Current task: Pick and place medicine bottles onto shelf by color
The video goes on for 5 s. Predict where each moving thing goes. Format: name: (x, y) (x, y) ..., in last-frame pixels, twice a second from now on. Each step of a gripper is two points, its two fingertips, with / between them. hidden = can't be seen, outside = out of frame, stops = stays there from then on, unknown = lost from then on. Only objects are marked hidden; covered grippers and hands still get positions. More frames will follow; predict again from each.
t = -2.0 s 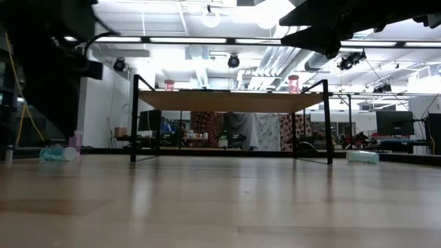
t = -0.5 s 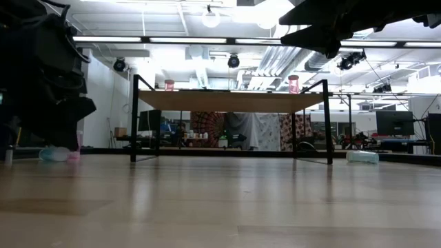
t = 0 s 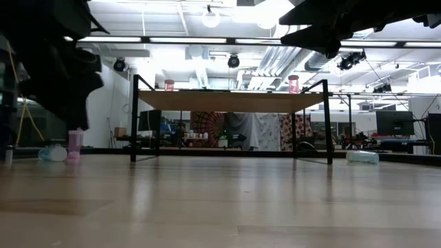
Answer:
blue medicine bottle: (52, 154) (52, 154) (55, 154) (61, 154) (58, 155) (55, 155) (54, 156) (54, 156) (53, 156) (51, 156) (49, 154)
robot's left gripper: (76, 127)/(85, 130) (56, 139)/(66, 142) (55, 151)/(65, 156) (73, 142)/(83, 147) (63, 145)/(73, 151) (72, 157)/(81, 161) (101, 138)/(108, 140) (68, 127)/(52, 128) (62, 144)/(38, 146) (54, 164)/(27, 166) (45, 164)/(30, 166)

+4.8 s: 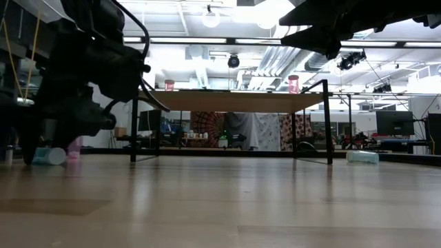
blue medicine bottle: (49, 156) (48, 151) (104, 100) (160, 49) (171, 62) (170, 78) (172, 82) stops
robot's left gripper: (51, 163)/(30, 166) (42, 159)/(28, 159) (133, 61)/(125, 57) (175, 41)/(179, 38) (174, 71)/(179, 70) (170, 84)/(176, 83) (173, 87)/(178, 86) (173, 88)/(179, 88) (172, 88)/(181, 88) (170, 74)/(180, 73) (170, 19)/(174, 8)

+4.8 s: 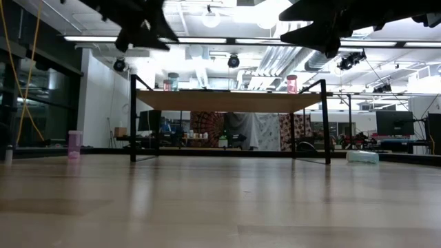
robot's left gripper: (170, 47)/(179, 41) (152, 8)/outside (137, 5)/outside (136, 1)/outside stops
robot's right gripper: (278, 18)/(279, 37) (277, 9)/(278, 30) (276, 2)/(278, 25) outside/(358, 27) outside outside outside outside outside outside outside

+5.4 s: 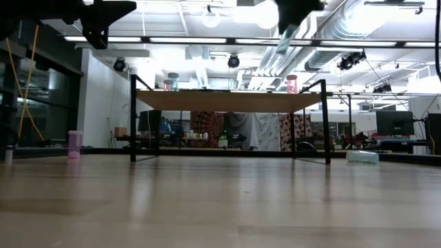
blue medicine bottle: (286, 40) (284, 67) (296, 81) stops
robot's right gripper: (283, 35)/(288, 38) (280, 64)/(286, 65) (291, 79)/(298, 79) (292, 79)/(298, 79) (290, 80)/(300, 79) (289, 77)/(301, 77) (293, 39)/(304, 44) (318, 17)/(325, 29) (317, 10)/(324, 25) (316, 9)/(323, 24) (329, 29)/(341, 38)

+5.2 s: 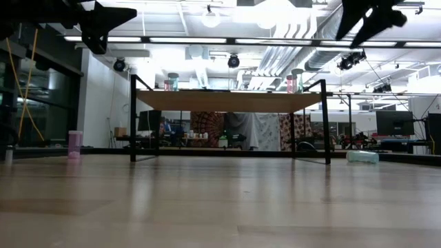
blue medicine bottle: (173, 83) (173, 83) (173, 83) (173, 83) (168, 83) (163, 83) stops
blue medicine bottle: (297, 81) (297, 81) (297, 81) (297, 81) (291, 81) (286, 81) stops
wooden shelf with black frame: (229, 107) (229, 107) (229, 107) (229, 107) (223, 107) (217, 107) stops
robot's right gripper: (337, 42)/(351, 49) (362, 104)/(379, 104) (373, 133)/(394, 133) (345, 134)/(366, 139) (340, 130)/(360, 136) (324, 136)/(343, 143) (349, 134)/(369, 135) (355, 144)/(373, 145) (361, 157)/(379, 156) (357, 160)/(372, 159) (361, 160)/(369, 160)

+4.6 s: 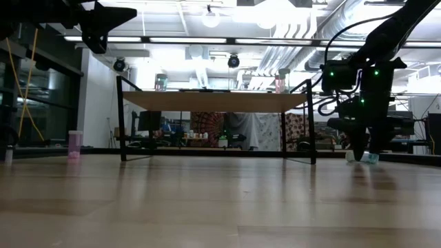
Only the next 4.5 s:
blue medicine bottle: (362, 157) (363, 157) (364, 157) (365, 157) (365, 157) (366, 157) (365, 150) (361, 140) hidden hidden
robot's right gripper: (358, 160)/(371, 159) (362, 160)/(370, 160) (364, 161)/(372, 160) (362, 162)/(374, 161) (363, 167)/(379, 166) (365, 164)/(378, 163) (367, 157)/(373, 157) (354, 123)/(359, 125) (329, 36)/(330, 43) outside

